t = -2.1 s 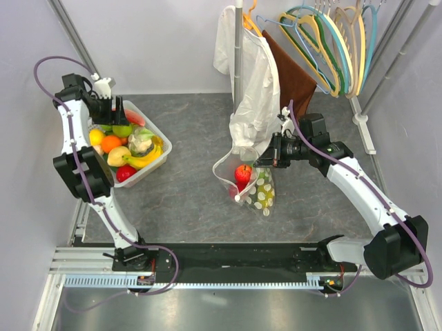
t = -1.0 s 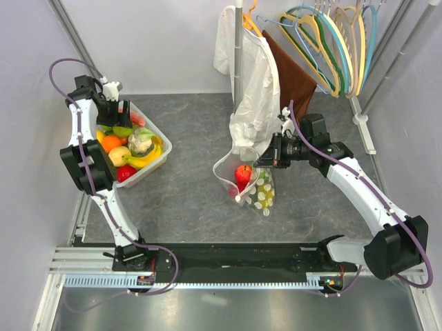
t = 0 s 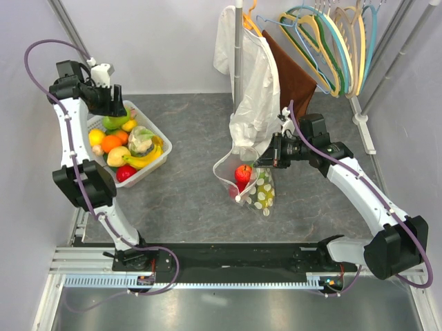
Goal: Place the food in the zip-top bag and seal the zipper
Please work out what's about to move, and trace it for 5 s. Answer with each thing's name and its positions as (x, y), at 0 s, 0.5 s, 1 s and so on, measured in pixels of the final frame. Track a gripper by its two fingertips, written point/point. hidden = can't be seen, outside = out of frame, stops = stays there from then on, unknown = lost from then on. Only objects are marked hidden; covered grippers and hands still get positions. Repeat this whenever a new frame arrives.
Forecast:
green pear: (116, 120) (203, 138) (231, 162) (235, 172) stops
watermelon slice: (124, 112) (124, 121) (124, 121) (124, 121) (124, 121) (124, 121) (124, 121) (124, 122) (122, 119) (162, 127) (213, 156)
robot's left gripper: (111, 111)/(127, 113) (193, 131)/(202, 140) (237, 154)/(245, 167) (194, 121)/(210, 130) (104, 113)/(121, 109) (103, 105)/(116, 103) (115, 105)/(128, 103) (116, 107)/(126, 106) (124, 105)/(124, 105) (142, 79)/(142, 79) (237, 145)/(237, 145)

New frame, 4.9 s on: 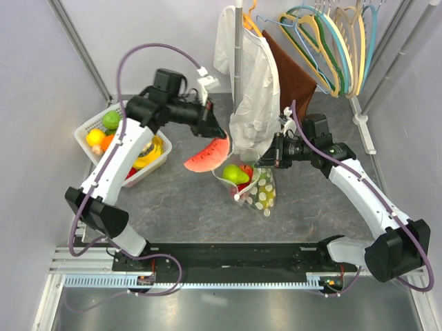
green pear: (235, 174) (242, 175) (248, 176) (245, 173) (242, 168) (242, 159) (240, 161) (236, 171) (232, 179) (229, 185) (225, 191)
watermelon slice: (209, 155) (226, 160) (242, 162) (244, 154) (244, 144) (246, 141) (249, 162) (249, 181) (246, 189) (242, 190) (237, 188)
clear zip-top bag with white dots: (247, 181) (255, 184) (262, 187) (258, 185) (254, 182) (254, 178) (256, 177) (255, 183) (252, 190) (248, 191) (244, 192)
bright red apple: (244, 173) (253, 175) (261, 176) (257, 175) (254, 173) (253, 170) (252, 167) (251, 171) (246, 179) (240, 182) (234, 185)
dark red fruit: (238, 190) (245, 192) (251, 194) (247, 192) (242, 188) (240, 180) (244, 183) (244, 191) (241, 199) (239, 204) (237, 207)
dark green avocado: (261, 179) (266, 188) (270, 196) (265, 195) (261, 193) (260, 189) (263, 187) (264, 194) (262, 202) (259, 203) (256, 203)
robot's left gripper: (226, 135)/(226, 135) (255, 157)/(255, 157) (255, 143)/(255, 143) (251, 143)/(251, 143) (238, 112)/(238, 112) (241, 119)/(241, 119) (248, 143)/(251, 143) (218, 141)/(230, 150) (225, 183)/(220, 203) (227, 191)/(222, 207) (223, 205)/(223, 205)
robot's right gripper: (256, 165)/(256, 165) (258, 164)/(258, 164) (259, 165)/(259, 165) (258, 164)/(258, 164) (256, 157)/(256, 157) (257, 151)/(257, 151) (257, 150)/(257, 150) (258, 157)/(258, 157) (254, 168)/(254, 168) (248, 174)/(248, 174) (242, 172)/(242, 172)

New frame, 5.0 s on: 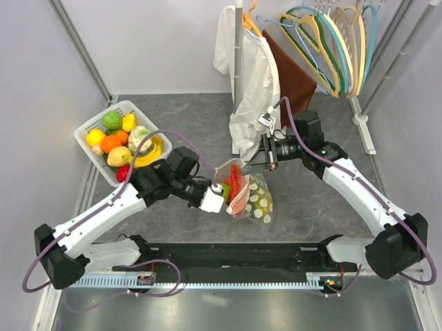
green pear: (225, 191) (221, 202) (220, 198) (220, 197) (219, 198) (218, 199) (220, 201) (218, 199) (217, 198) stops
watermelon slice: (237, 188) (238, 196) stops
clear zip-top bag with white dots: (244, 192) (236, 204) (238, 202) stops
bright red apple: (234, 185) (223, 213) (225, 219) (226, 219) (227, 219) (228, 219) (229, 220) (227, 218) (227, 217) (227, 215) (226, 212)
dark red fruit: (237, 208) (246, 215) (258, 210) (260, 207) (260, 204) (259, 201) (260, 202) (260, 201) (260, 201) (261, 203) (262, 205)
dark green avocado: (256, 203) (246, 225) (248, 224) (250, 222) stops
robot's left gripper: (223, 205)/(223, 205) (240, 196)/(240, 196) (243, 185)/(243, 185) (242, 185)/(242, 185) (244, 184)/(244, 184) (245, 187)/(245, 187) (245, 189)/(245, 189) (239, 161)/(242, 180) (261, 168)/(263, 186) (259, 178)/(259, 179) (246, 179)/(247, 180)
robot's right gripper: (242, 172)/(242, 172) (232, 159)/(239, 155) (262, 182)/(269, 168) (265, 189)/(267, 179) (259, 188)/(260, 180) (259, 186)/(260, 182) (258, 183)/(258, 183) (259, 184)/(259, 184) stops

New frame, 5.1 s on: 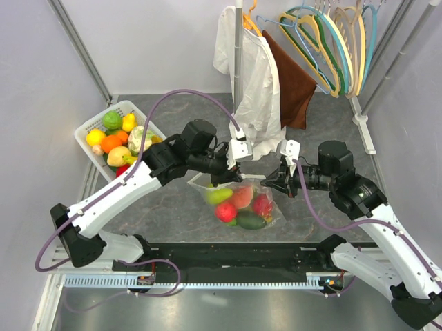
dark red fruit: (262, 205) (262, 197) (261, 200) (262, 197) (264, 200) stops
dark green avocado: (251, 220) (251, 210) (250, 214) (251, 211) (252, 213) stops
robot's left gripper: (242, 178)/(242, 179) (219, 179)/(219, 179) (198, 181)/(199, 182) (188, 185)/(188, 185) (191, 159)/(196, 181) (201, 180)/(202, 189) (189, 177)/(190, 180) (189, 174)/(190, 186) (191, 180)/(191, 193) (192, 179)/(192, 192) (195, 181)/(195, 186)

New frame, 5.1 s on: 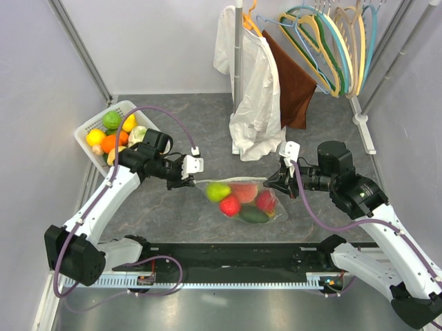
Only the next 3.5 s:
green pear: (218, 192) (218, 192) (218, 192) (218, 192) (220, 184) (226, 158) (215, 209) (216, 212)
watermelon slice: (244, 192) (244, 192) (244, 192) (244, 192) (245, 186) (250, 164) (239, 213) (238, 212)
clear zip-top bag with white dots: (244, 199) (244, 199) (244, 199) (244, 199) (245, 192) (250, 170) (240, 209) (239, 210)
bright red apple: (230, 205) (230, 205) (230, 205) (230, 205) (230, 197) (232, 170) (227, 197) (229, 197)
dark red fruit: (266, 201) (266, 201) (266, 201) (266, 201) (266, 194) (267, 172) (258, 212) (259, 214)
dark green avocado: (253, 214) (253, 214) (253, 214) (254, 214) (254, 205) (253, 178) (250, 195) (251, 197)
robot's left gripper: (195, 182)/(195, 185) (193, 184)/(193, 185) (194, 165)/(195, 183) (225, 175)/(223, 191) (233, 175)/(233, 175) (240, 156)/(240, 156) (231, 212)/(230, 223) (195, 139)/(207, 155)
robot's right gripper: (264, 183)/(264, 183) (264, 183)/(264, 183) (264, 183)/(264, 183) (264, 182)/(264, 182) (263, 189)/(266, 176) (265, 185)/(279, 162) (269, 185)/(285, 163) (284, 174)/(305, 160)

